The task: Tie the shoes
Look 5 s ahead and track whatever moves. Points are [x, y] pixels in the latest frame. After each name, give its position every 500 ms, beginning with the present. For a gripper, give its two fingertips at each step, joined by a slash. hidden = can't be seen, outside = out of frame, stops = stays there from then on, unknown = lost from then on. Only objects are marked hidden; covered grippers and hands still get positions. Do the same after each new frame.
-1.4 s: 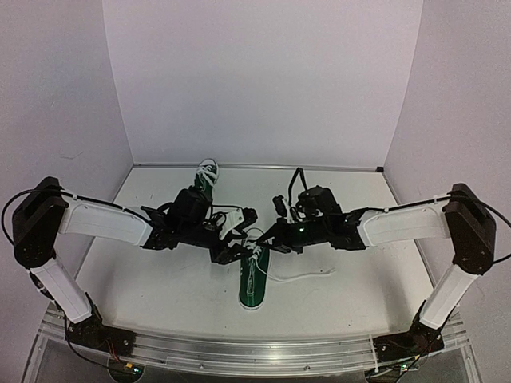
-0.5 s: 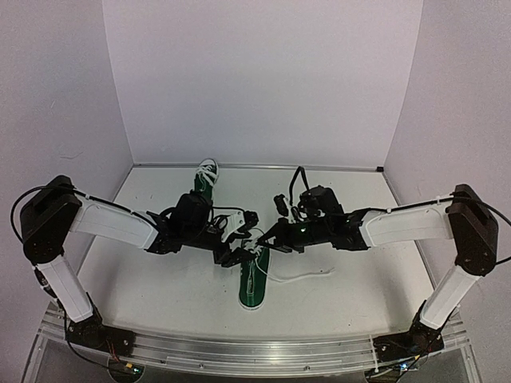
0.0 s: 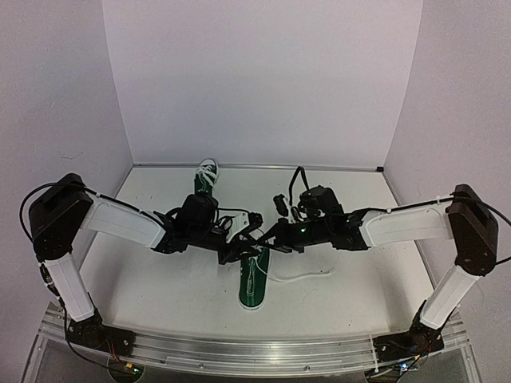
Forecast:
white shoelace: [271, 267] [271, 267] [271, 267] [271, 267] [271, 267] [271, 267] [271, 266] [269, 263] [265, 257] [248, 243] [245, 249]
right gripper: [256, 241]/[258, 244] [256, 242]/[258, 245] [256, 242]/[258, 246] [263, 242]/[266, 246] [297, 248]/[299, 252] [317, 273]/[322, 276] [316, 267]/[321, 270] [308, 251]/[312, 253] [292, 224]/[296, 228] [226, 195]/[228, 199] [205, 207]/[210, 214]

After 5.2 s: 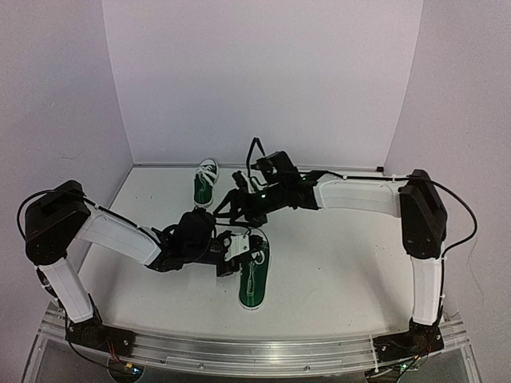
left gripper: [255, 259]/[254, 257] [255, 259]/[254, 257] [255, 259]/[254, 257] [255, 260]/[254, 257] [252, 260]/[250, 256] [235, 254]/[230, 245] [221, 251]/[218, 240] [220, 258]/[218, 254] [218, 257]/[217, 255] [216, 242]/[215, 241] [209, 234]/[207, 231]
right gripper: [212, 213]/[215, 216] [226, 227]/[230, 231] [240, 242]/[245, 246] [251, 252]/[255, 256] [252, 252]/[255, 255] stops

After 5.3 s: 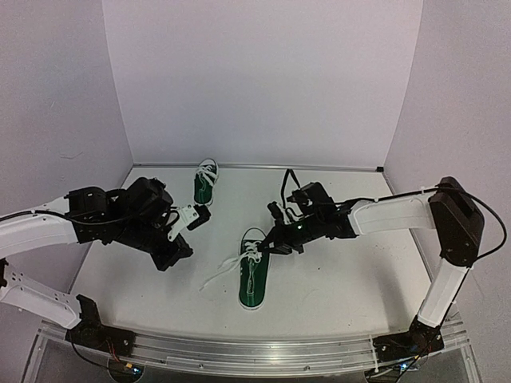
white shoelace: [242, 260] [242, 260] [242, 260] [242, 260] [242, 259] [242, 254] [249, 267] [256, 265] [256, 262] stops
left gripper: [193, 253]/[191, 248] [208, 268]/[206, 263] [215, 282]/[218, 277] [215, 286]/[218, 282] [213, 279]/[214, 276] [214, 251]/[213, 248] [247, 297]/[246, 294] [284, 299]/[283, 292] [277, 276]/[272, 260] [243, 241]/[234, 226] [233, 245]/[230, 239]
right gripper: [257, 247]/[259, 251] [258, 246]/[259, 249] [258, 246]/[259, 249] [258, 246]/[259, 249] [258, 246]/[259, 249] [258, 246]/[259, 249] [257, 245]/[259, 248] [257, 243]/[258, 246] [255, 238]/[256, 241] [248, 237]/[250, 240] [234, 245]/[236, 248]

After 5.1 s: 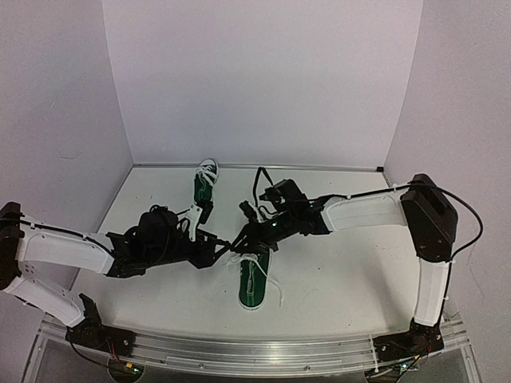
left gripper: [231, 246]/[229, 243] [234, 251]/[232, 247] [241, 261]/[240, 257] [239, 259]/[238, 256] [237, 259]/[236, 256] [235, 258]/[235, 256] [233, 257]/[232, 255] stops
right gripper: [230, 247]/[232, 251] [235, 235]/[237, 238] [248, 225]/[250, 228] [254, 244]/[258, 247] [250, 249]/[255, 251] [251, 252]/[254, 255] [256, 251]/[259, 254] [257, 252]/[261, 254] [252, 252]/[255, 255] [254, 249]/[257, 253] [259, 247]/[262, 250]

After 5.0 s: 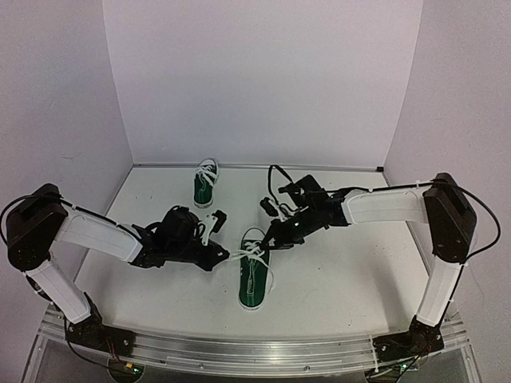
left gripper: [230, 256]/[229, 254] [233, 247]/[231, 241] [247, 249]/[244, 236] [252, 253]/[251, 245] [252, 257]/[252, 252] [254, 254]/[253, 251] stops

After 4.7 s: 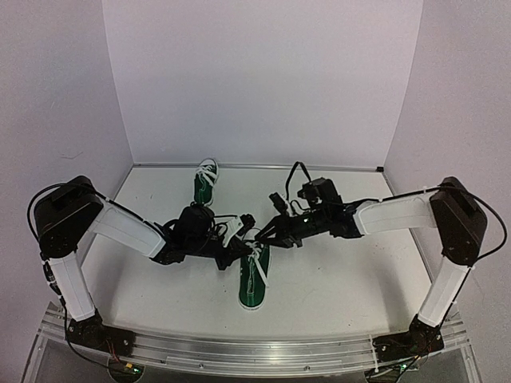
left gripper: [253, 251]/[252, 249] [252, 252]/[251, 250] [252, 253]/[251, 251] [252, 254]/[250, 251] [251, 254]/[250, 252] [251, 255]/[250, 252] [245, 255]/[242, 251] [238, 255]/[234, 251] [234, 255]/[228, 249] [242, 257]/[239, 251] [245, 256]/[243, 253]
right gripper: [255, 237]/[259, 242] [266, 252]/[269, 257] [260, 252]/[264, 256] [254, 250]/[258, 254] [251, 249]/[256, 254] [254, 251]/[258, 256] [255, 251]/[258, 256] stops

